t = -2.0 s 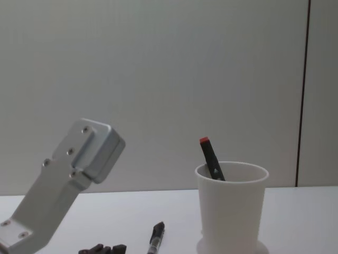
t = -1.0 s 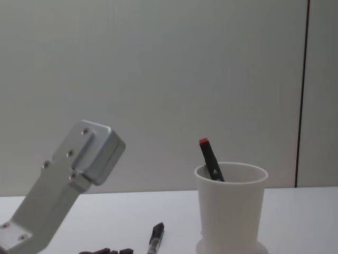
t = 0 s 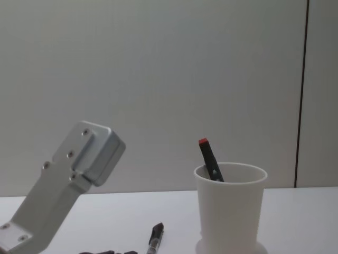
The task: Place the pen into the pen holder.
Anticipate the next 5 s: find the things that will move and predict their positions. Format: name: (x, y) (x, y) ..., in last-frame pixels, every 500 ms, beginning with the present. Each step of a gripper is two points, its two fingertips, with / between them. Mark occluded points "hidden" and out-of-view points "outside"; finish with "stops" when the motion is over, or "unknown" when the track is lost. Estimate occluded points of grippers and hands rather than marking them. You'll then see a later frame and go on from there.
black ballpoint pen: (153, 250) (153, 250) (153, 250) (155, 250) (162, 251) (165, 251) (159, 240) (133, 184) (112, 110) (94, 23) hidden
left gripper: (132, 253)/(161, 253) (134, 253)/(158, 253) (136, 253)/(156, 253) outside outside outside outside (101, 177)/(111, 182) (89, 128)/(100, 133) (73, 39)/(85, 44) outside

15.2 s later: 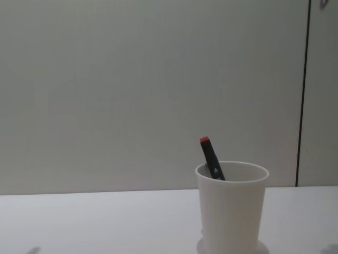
black ballpoint pen: (324, 2) (303, 17) (274, 49) (263, 69) (252, 90) (232, 157) (223, 190) stops
right gripper: outside outside (261, 24)/(271, 27) (250, 48)/(260, 51) (239, 73)/(249, 75) (230, 83)/(251, 86) (221, 85)/(259, 92) (236, 57)/(282, 67) (277, 31)/(309, 43) (324, 18)/(333, 31) (321, 57)/(337, 64)

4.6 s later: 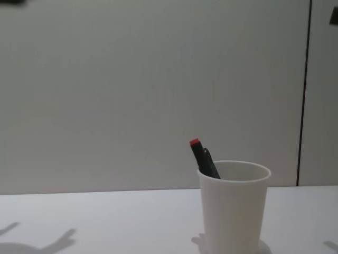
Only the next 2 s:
right gripper: (333, 16)/(337, 29) (318, 67)/(337, 73) (302, 117)/(337, 117) (293, 137)/(337, 133) (292, 140)/(337, 135)

